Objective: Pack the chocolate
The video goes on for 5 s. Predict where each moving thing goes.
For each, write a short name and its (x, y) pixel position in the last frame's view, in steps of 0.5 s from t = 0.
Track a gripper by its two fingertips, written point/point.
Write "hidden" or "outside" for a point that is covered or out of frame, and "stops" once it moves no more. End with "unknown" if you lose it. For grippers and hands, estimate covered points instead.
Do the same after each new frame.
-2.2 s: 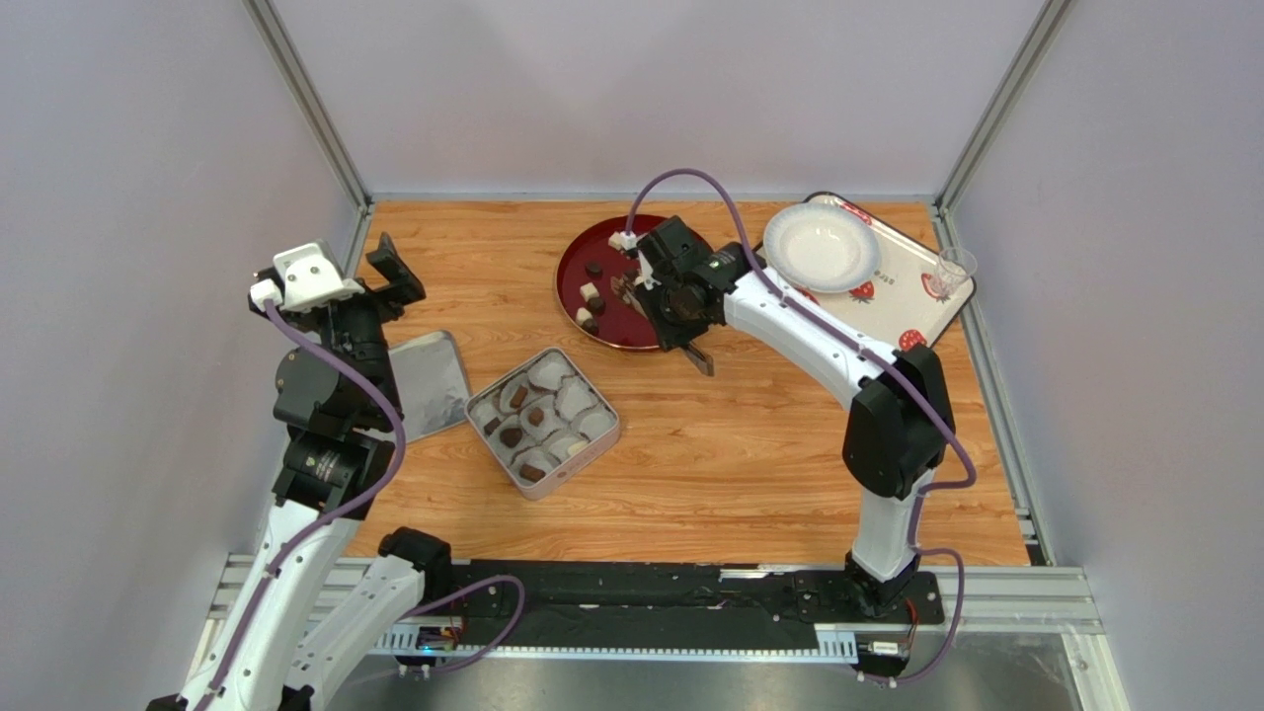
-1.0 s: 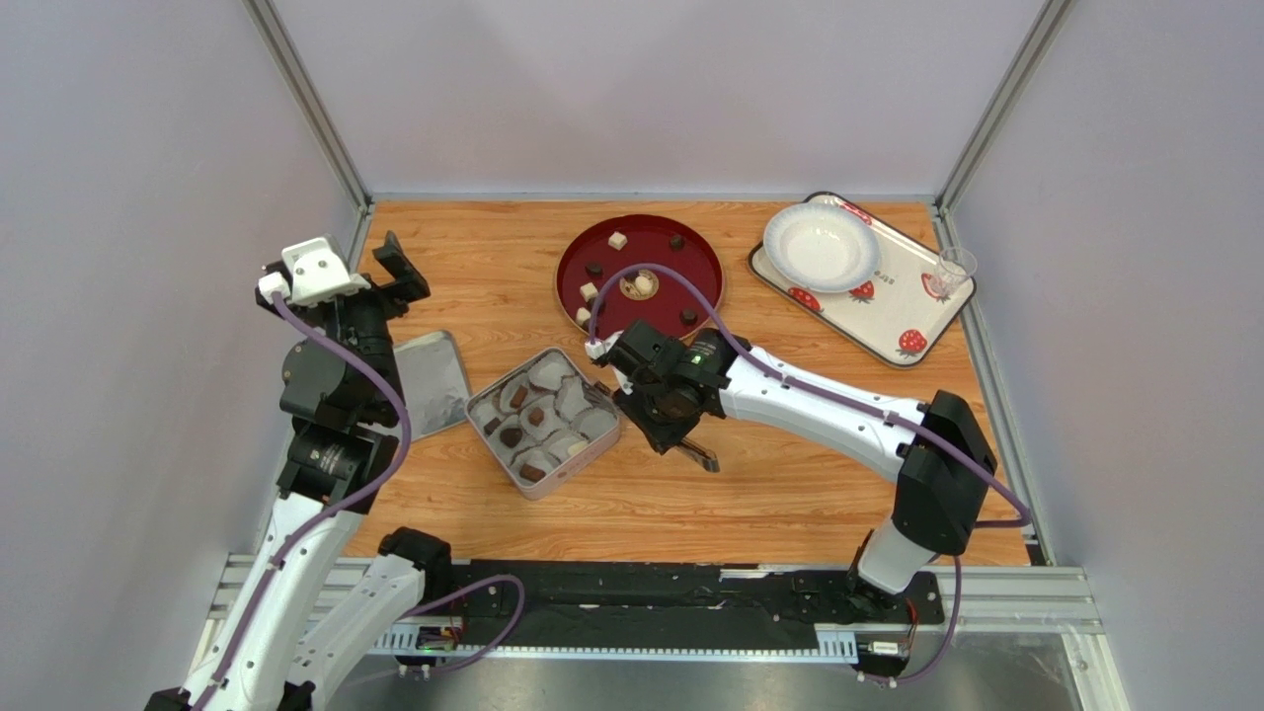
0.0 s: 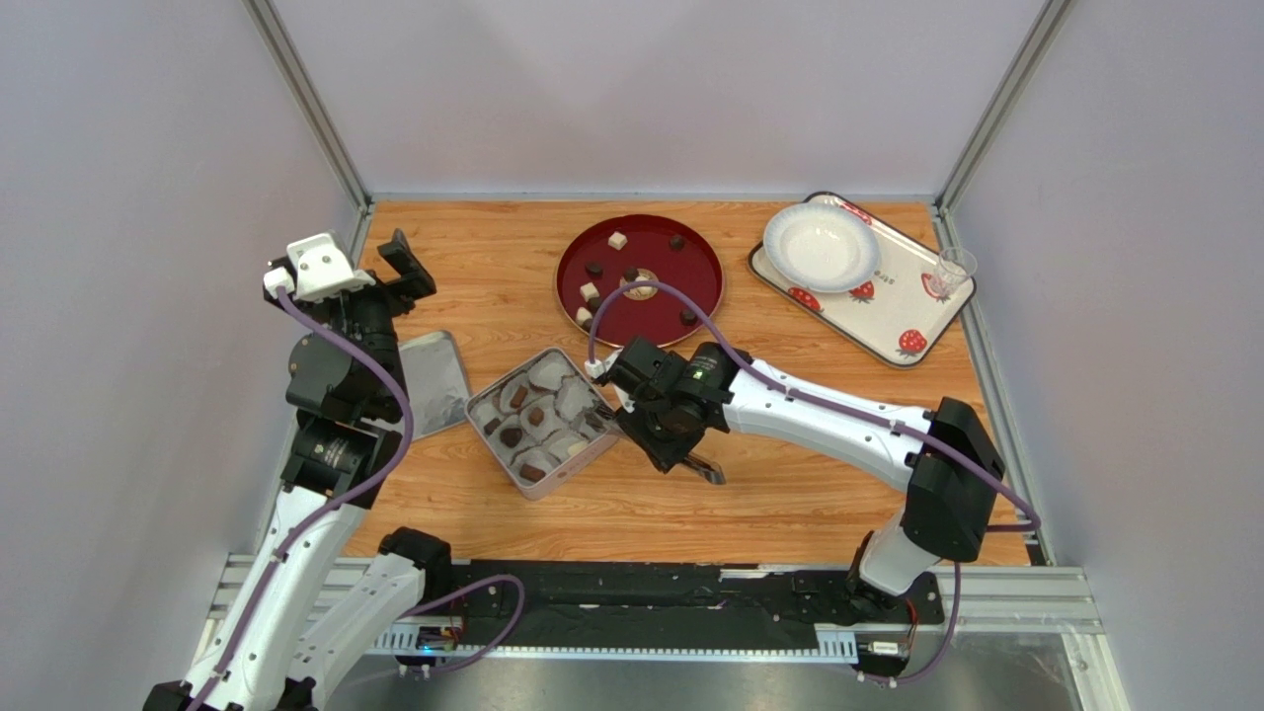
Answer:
metal tongs: (660, 444) (656, 439) (669, 385) (693, 321) (694, 307) (683, 307) (685, 309) (687, 312) (692, 309) (663, 340) (646, 392)
white round chocolate: (644, 282) (644, 282) (644, 282) (644, 282) (644, 282) (644, 282) (644, 282) (646, 281) (648, 272) (604, 301) (582, 359)
robot's right gripper: (659, 466)/(668, 456) (655, 468)/(669, 454) (652, 410)/(662, 401) (698, 332)/(710, 326) (682, 316)/(695, 308) (678, 324)/(695, 315) (680, 329)/(697, 319) (685, 329)/(693, 324) (690, 323)/(699, 318) (664, 357)/(673, 350) (647, 414)/(655, 406)

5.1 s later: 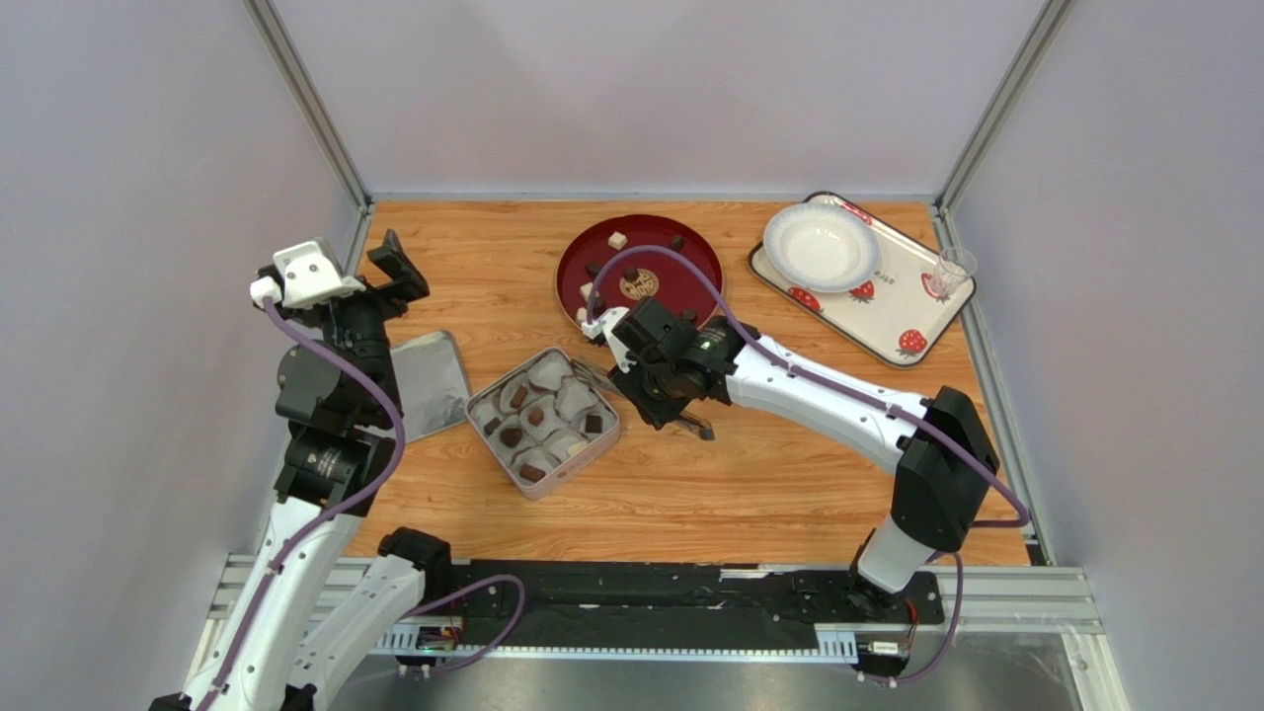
metal tongs: (644, 401) (634, 409) (628, 415) (628, 403) (683, 331) (712, 288) (709, 283) (706, 279) (705, 280) (711, 300) (676, 327)
white round chocolate: (579, 369) (569, 381) (571, 395) stops
dark round chocolate: (675, 243) (675, 243) (675, 243) (675, 243) hidden (675, 243) (675, 243) (675, 243) (675, 243) (678, 263) (631, 287)
robot's right gripper: (648, 418)/(655, 410) (636, 426)/(644, 418) (630, 435)/(643, 421) (630, 425)/(638, 416) (673, 348)/(682, 342) (711, 302)/(721, 299) (706, 299)/(723, 294) (699, 292)/(716, 287) (702, 295)/(711, 292) (711, 315)/(720, 313) (691, 335)/(701, 331)

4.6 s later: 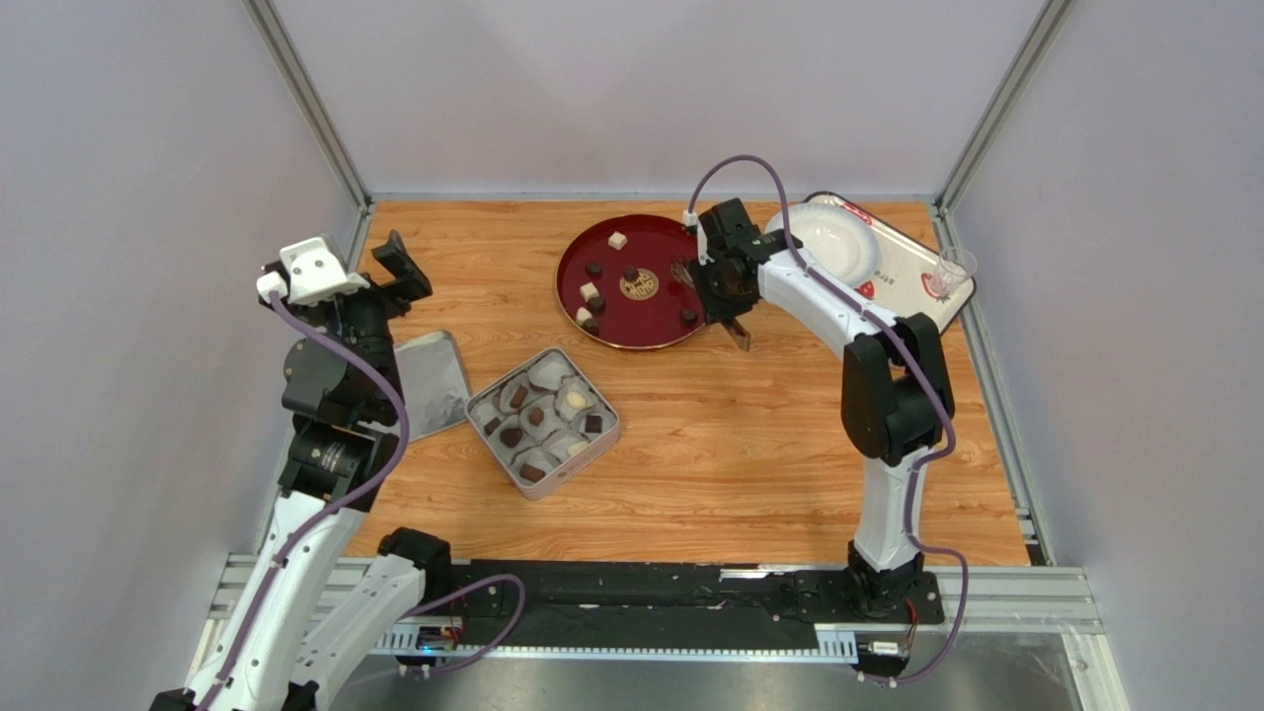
metal tongs: (713, 308) (661, 334) (616, 372) (608, 386) (609, 392) (611, 395) (615, 391) (650, 363) (763, 362) (770, 367) (765, 382)
dark round chocolate: (679, 271) (611, 293) (553, 337) (543, 354) (544, 361) (546, 370) stops
robot's right gripper: (709, 321)/(719, 318) (669, 344)/(679, 340) (609, 396)/(617, 389) (609, 402)/(617, 394) (611, 408)/(619, 400) (612, 415)/(623, 403) (612, 413)/(622, 402) (640, 371)/(650, 364) (754, 378)/(765, 378) (758, 385)/(772, 387) (748, 396)/(780, 400)

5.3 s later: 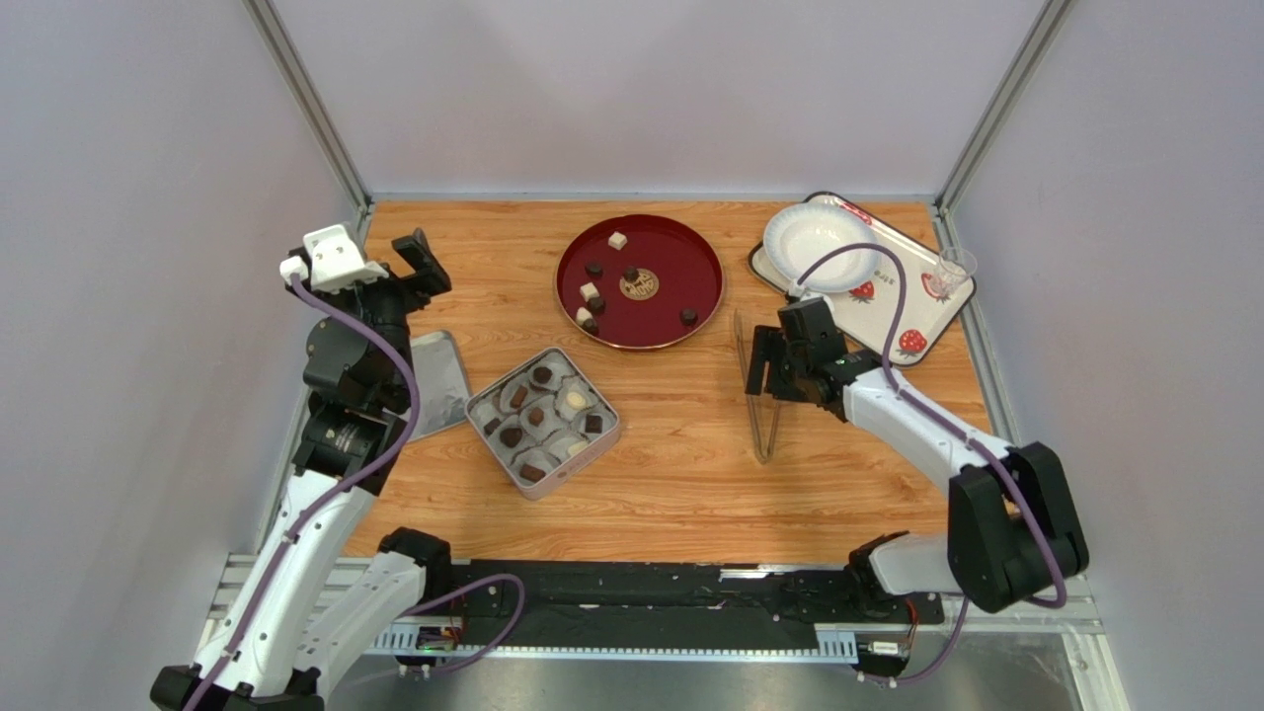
pink tin lid with rabbit picture: (409, 391) (409, 391) (409, 391) (409, 391) (409, 391) (409, 391) (405, 386) (390, 364) (425, 319) (490, 290) (550, 290)
robot's left gripper: (351, 250)/(418, 229) (383, 268)/(445, 249) (398, 328)/(455, 310) (423, 349)/(472, 332) (440, 367)/(467, 359) (454, 371)/(465, 367) (458, 370)/(458, 370) (432, 330)/(432, 330) (433, 284)/(433, 284) (513, 273)/(513, 273) (560, 266)/(560, 266)
robot's right gripper: (750, 383)/(788, 388) (768, 334)/(822, 339) (774, 346)/(829, 351) (788, 346)/(844, 357) (795, 348)/(851, 360) (794, 348)/(850, 361) (790, 352)/(845, 363) (770, 356)/(823, 360) (712, 377)/(760, 358) (620, 394)/(667, 352) (582, 370)/(634, 327)

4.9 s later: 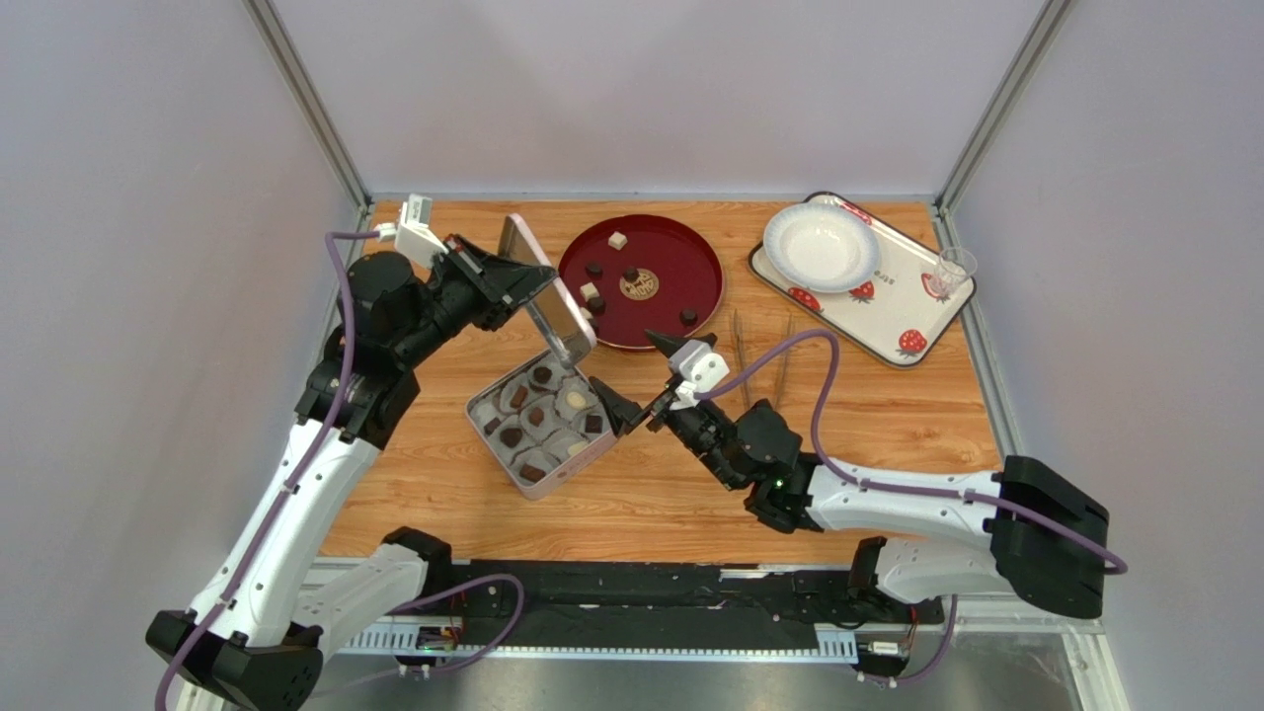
pink tin lid with rabbit picture: (545, 290) (566, 287) (565, 288) (564, 299) (564, 314) (563, 328) (570, 330) (573, 322) (560, 318) (591, 323) (618, 322)
robot's left gripper: (554, 270)/(554, 270) (572, 261)/(572, 261) (565, 273)/(566, 271) (520, 313)/(546, 291) (523, 330)/(552, 307) (524, 346)/(549, 327) (535, 343)/(543, 336) (539, 333)/(544, 329) (540, 315)/(544, 312) (566, 321)/(569, 318) (583, 322)/(585, 320)
robot's right gripper: (591, 378)/(642, 334) (568, 351)/(618, 314) (592, 324)/(597, 321) (603, 328)/(606, 325) (588, 349)/(591, 346) (579, 353)/(582, 351) (579, 356)/(582, 353) (573, 375)/(601, 349) (613, 393)/(665, 344) (664, 378)/(707, 350) (668, 341)/(690, 335)

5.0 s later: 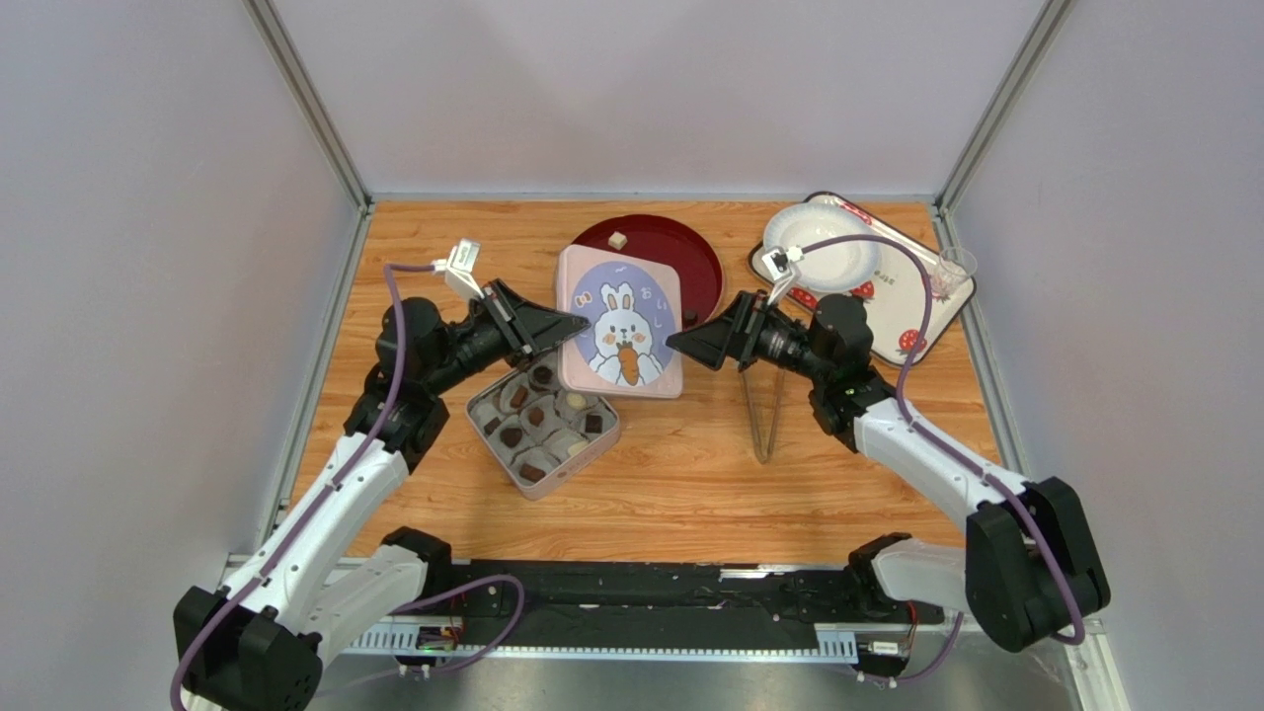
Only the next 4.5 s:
square tin with paper cups: (543, 423) (543, 423) (543, 423) (543, 423) (543, 423) (543, 423) (562, 421) (603, 421) stops
pink tin lid with rabbit picture: (620, 322) (631, 322) (638, 324) (644, 343) (657, 353) (663, 365) (669, 371) (671, 379) (630, 384) (603, 394)
dark round chocolate: (541, 373) (541, 373) (541, 373) (541, 373) (541, 373) (541, 373) (549, 375) (567, 388) hidden hidden
robot's left gripper: (584, 321)/(586, 320) (593, 323)/(594, 321) (590, 327)/(592, 325) (552, 350)/(577, 338) (456, 371)/(501, 343) (464, 392)/(505, 362) (494, 412)/(530, 383) (548, 438)/(583, 418) (505, 410)/(540, 383) (513, 408)/(547, 380)
robot's right gripper: (668, 337)/(687, 333) (665, 333)/(669, 332) (672, 323)/(672, 323) (674, 333)/(674, 334) (686, 346)/(686, 346) (689, 357)/(690, 358) (694, 363)/(694, 363) (701, 373)/(702, 374) (655, 376)/(656, 378) (618, 381)/(618, 383)

